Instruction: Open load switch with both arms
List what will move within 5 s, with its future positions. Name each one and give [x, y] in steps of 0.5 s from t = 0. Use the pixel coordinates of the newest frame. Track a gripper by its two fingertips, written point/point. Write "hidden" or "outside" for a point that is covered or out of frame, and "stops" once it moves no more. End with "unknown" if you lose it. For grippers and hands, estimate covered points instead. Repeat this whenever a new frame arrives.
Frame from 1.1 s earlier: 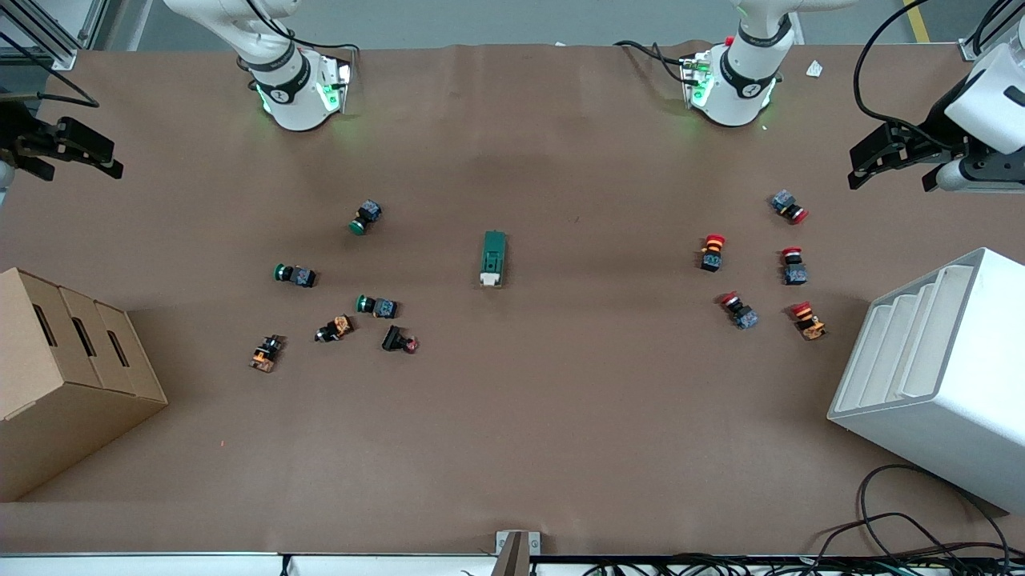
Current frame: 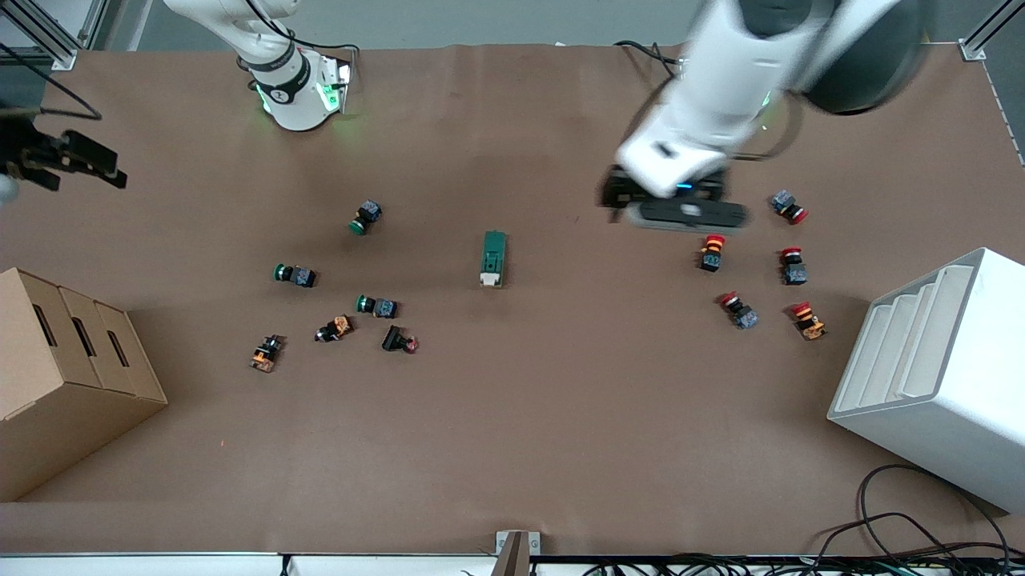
robot's left gripper: [615, 219]/[677, 224] [489, 222]/[540, 215] [467, 231]/[509, 220] [475, 236]/[514, 233] [486, 241]/[524, 240] [484, 240]/[522, 239] [477, 248]/[516, 246] [477, 255]/[516, 253] stops
robot's right gripper: [61, 186]/[123, 183] [101, 242]/[158, 240] [210, 250]/[260, 270] [351, 258]/[381, 296] [434, 259]/[450, 300] [481, 252]/[490, 291] [481, 239]/[492, 279] [484, 224]/[495, 264] [483, 212]/[496, 252] [481, 201]/[495, 240] [477, 197]/[491, 235]

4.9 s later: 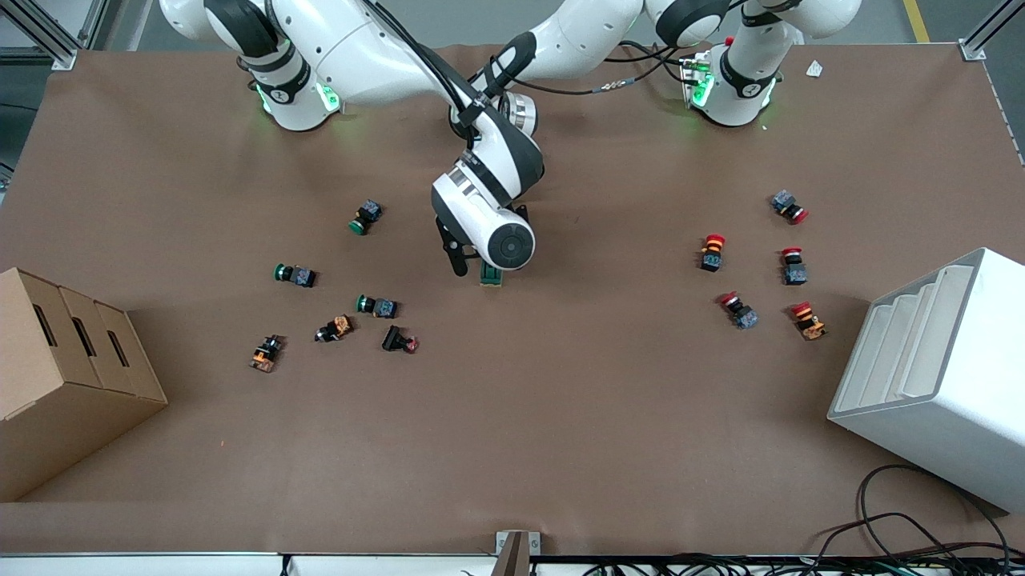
robot's left gripper: [478, 256]/[517, 254] [477, 256]/[516, 254] [477, 256]/[516, 254] [471, 251]/[510, 248] [461, 250]/[503, 243] [478, 263]/[528, 255] [550, 293]/[610, 290] [718, 311]/[787, 312] [837, 243]/[907, 244] [843, 197]/[913, 201] [845, 189]/[914, 193]
robot's right gripper: [478, 198]/[492, 236] [477, 196]/[490, 234] [466, 207]/[484, 244] [375, 275]/[413, 302] [233, 313]/[281, 323] [131, 305]/[181, 309] [92, 288]/[148, 291] [94, 247]/[154, 247] [86, 189]/[148, 191] [78, 170]/[141, 172] [75, 178]/[138, 180]

